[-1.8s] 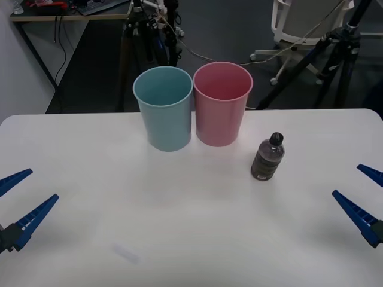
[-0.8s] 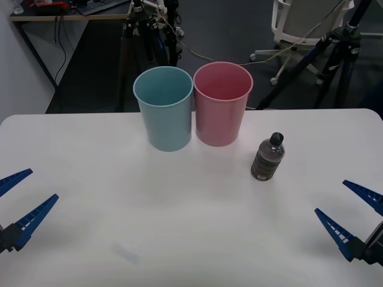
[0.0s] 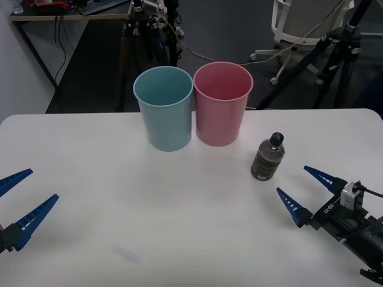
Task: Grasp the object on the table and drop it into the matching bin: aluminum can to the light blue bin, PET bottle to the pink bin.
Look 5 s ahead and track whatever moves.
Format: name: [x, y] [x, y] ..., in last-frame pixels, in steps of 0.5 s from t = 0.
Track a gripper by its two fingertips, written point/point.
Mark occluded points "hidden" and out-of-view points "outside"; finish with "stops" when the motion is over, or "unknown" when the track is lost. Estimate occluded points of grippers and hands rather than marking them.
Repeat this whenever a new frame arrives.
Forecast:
plastic bottle with black cap: [267, 158] [267, 158] [267, 158] [267, 158] [265, 158] [268, 159] [281, 163] [294, 165] [311, 146] [320, 114] [296, 69]
right gripper: [278, 188]/[305, 167] [268, 181]/[295, 162] [257, 170]/[284, 153] [246, 161]/[274, 144] [245, 156]/[268, 144] [251, 156]/[269, 147] [265, 160]/[282, 151] [278, 163]/[296, 154] [292, 145]/[313, 136] [298, 115]/[321, 106] [274, 71]/[296, 62]

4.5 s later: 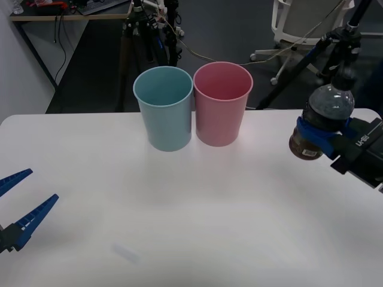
plastic bottle with black cap: [322, 117] [298, 72] [271, 39] [250, 28] [236, 30] [228, 45] [223, 77] [219, 110] [222, 110] [220, 110] [219, 112]
right gripper: [299, 118]/[323, 109] [276, 74]/[298, 65] [251, 42]/[272, 34] [233, 31]/[252, 24] [221, 33]/[238, 26] [212, 38]/[231, 30] [208, 38]/[233, 28] [203, 38]/[235, 27] [207, 36]/[240, 25] [225, 45]/[258, 31] [249, 65]/[282, 46]

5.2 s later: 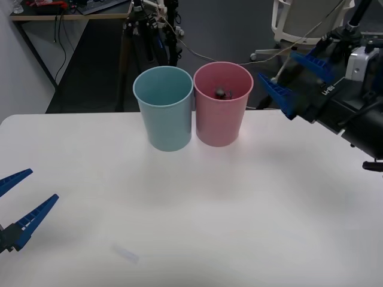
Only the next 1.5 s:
right gripper: [259, 74]/[292, 54] [288, 121]/[320, 96] [296, 159]/[326, 133] [297, 186]/[325, 159]

